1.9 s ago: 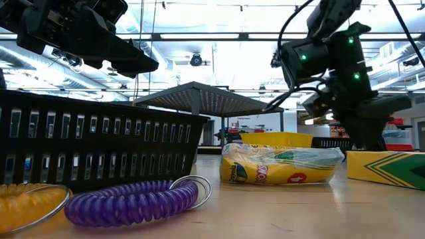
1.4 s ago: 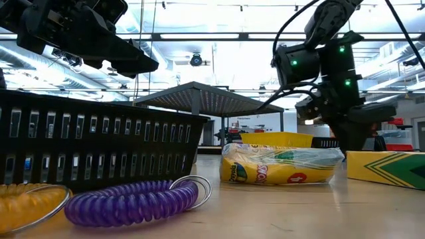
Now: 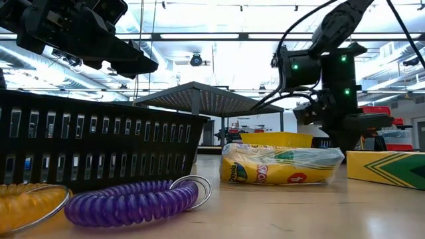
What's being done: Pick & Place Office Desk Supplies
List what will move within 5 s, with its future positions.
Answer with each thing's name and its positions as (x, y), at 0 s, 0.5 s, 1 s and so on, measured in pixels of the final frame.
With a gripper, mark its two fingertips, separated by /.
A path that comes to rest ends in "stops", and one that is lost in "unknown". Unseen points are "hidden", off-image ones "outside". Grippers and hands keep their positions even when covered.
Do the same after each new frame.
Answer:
blue coil keychain: hidden (305, 131) (288, 118) hidden hidden hidden hidden hidden hidden hidden hidden
blue coil keychain: hidden hidden hidden hidden hidden hidden hidden hidden hidden (396, 143) (329, 128)
robot's right gripper: (346, 165)/(345, 165) (312, 133)/(312, 133) (291, 125)/(291, 125) (291, 128)/(287, 126) (329, 127)/(322, 122) (415, 121)/(395, 124) outside outside outside outside (325, 119)/(325, 119)

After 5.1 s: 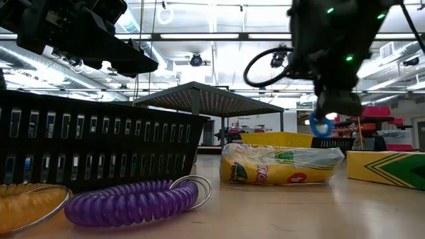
blue coil keychain: (321, 125) (284, 121) hidden hidden hidden hidden hidden hidden hidden hidden hidden
robot's right gripper: (318, 116)/(318, 116) (282, 115)/(282, 115) (280, 131)/(280, 125) (280, 114)/(279, 105) (353, 113)/(349, 107) (386, 140)/(378, 133) (366, 148)/(361, 141) (361, 150)/(358, 146) (364, 155)/(361, 150) (365, 157)/(362, 154) (371, 160)/(371, 160)

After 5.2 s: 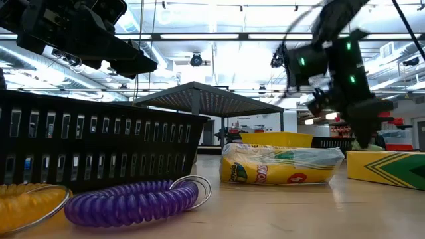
green coil keychain: (367, 147) (308, 115) (284, 118) hidden hidden hidden hidden hidden hidden hidden hidden
black slotted plastic basket: (98, 143) (98, 143) (98, 143) (98, 143) (98, 143) (98, 143) (98, 143) (94, 143) (88, 143) stops
robot's left gripper: (157, 66)/(138, 54) (157, 66)/(137, 54) (157, 66)/(137, 54) (157, 66)/(137, 54) (157, 66)/(137, 54) (145, 29)/(110, 1) (170, 57)/(109, 30) (185, 122)/(108, 113) (192, 146)/(125, 151) (206, 107)/(137, 119) (202, 192)/(132, 209)
robot's right gripper: (367, 147)/(367, 147) (289, 101)/(289, 101) (282, 125)/(282, 125) (279, 125)/(276, 123) (269, 96)/(260, 96) (280, 79)/(272, 77) (305, 85)/(297, 78) (318, 88)/(310, 80) (321, 90)/(313, 82) stops

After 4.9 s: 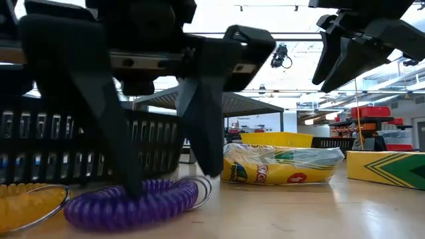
purple coil keychain: (135, 204) (148, 199) (209, 164) (262, 76) (272, 68) (276, 67) (277, 71) (278, 74) (286, 90) (278, 125) hidden
orange coil keychain: (27, 207) (27, 207) (32, 209) (40, 213) stops
black slotted plastic basket: (86, 142) (82, 142) (76, 145) (74, 140) stops
robot's left gripper: (214, 176)/(145, 194) (209, 195)/(165, 210) (244, 162)/(242, 163) (276, 70)/(275, 71) (274, 71)/(274, 72) (282, 56)/(282, 56) (285, 52)/(285, 54) (292, 46)/(292, 60) (302, 52)/(304, 56) (312, 52)/(313, 50) (312, 52)/(311, 54)
robot's right gripper: (323, 91)/(314, 82) (322, 90)/(314, 82) (321, 90)/(313, 82) (303, 69)/(295, 71) (285, 56)/(282, 65) (277, 64)/(277, 73) (281, 74)/(281, 74) (281, 76)/(281, 77) (287, 94)/(288, 93) (281, 128)/(281, 127) (269, 126)/(273, 121)

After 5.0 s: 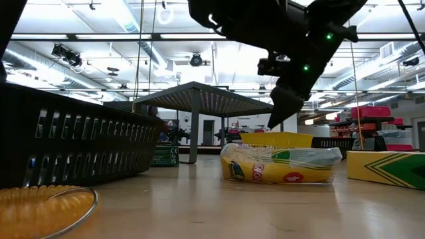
orange coil keychain: (40, 213) (40, 213) (40, 213) (40, 213) (40, 213) (41, 213) (39, 213) (61, 204) (157, 185) (256, 51) (304, 64)
robot's left gripper: (312, 52)/(311, 54) outside outside (200, 78)/(148, 54) (175, 94)/(111, 81) (171, 137)/(86, 134) (122, 194)/outside (152, 196)/(117, 205) (185, 180)/(183, 181) (275, 33)/(273, 32) (290, 63)/(289, 62)
robot's right gripper: (269, 126)/(273, 121) (265, 100)/(267, 97) (271, 91)/(273, 90) (281, 87)/(280, 86) (290, 91)/(288, 90) (292, 92)/(289, 91) (292, 93)/(290, 92) (292, 93)/(290, 92) (293, 93)/(290, 92) (291, 91)/(288, 90) (294, 86)/(288, 86)

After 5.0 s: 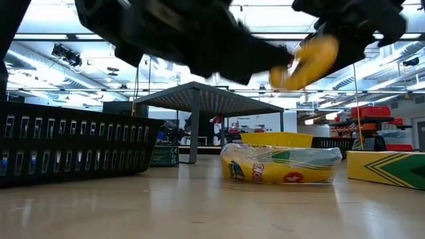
orange coil keychain: (304, 64) (292, 111) (293, 106) (295, 99) (295, 97) (299, 101) (286, 102) (282, 118) hidden hidden hidden
robot's left gripper: (290, 63)/(289, 62) (282, 97)/(282, 97) (282, 92)/(283, 92) (285, 83)/(285, 83) (288, 78)/(289, 78) (293, 61)/(286, 50) (286, 50)/(265, 28) (286, 51)/(266, 29) (278, 71)/(257, 53) (255, 106)/(234, 97) (190, 85)/(175, 83)
robot's right gripper: (294, 86)/(288, 86) (297, 80)/(292, 86) (296, 88)/(293, 96) (295, 93)/(291, 100) (295, 98)/(294, 99) (294, 101)/(294, 101) (283, 100)/(283, 99) (282, 117)/(283, 116) (267, 117)/(271, 115) (271, 101)/(269, 101) (284, 90)/(278, 91)

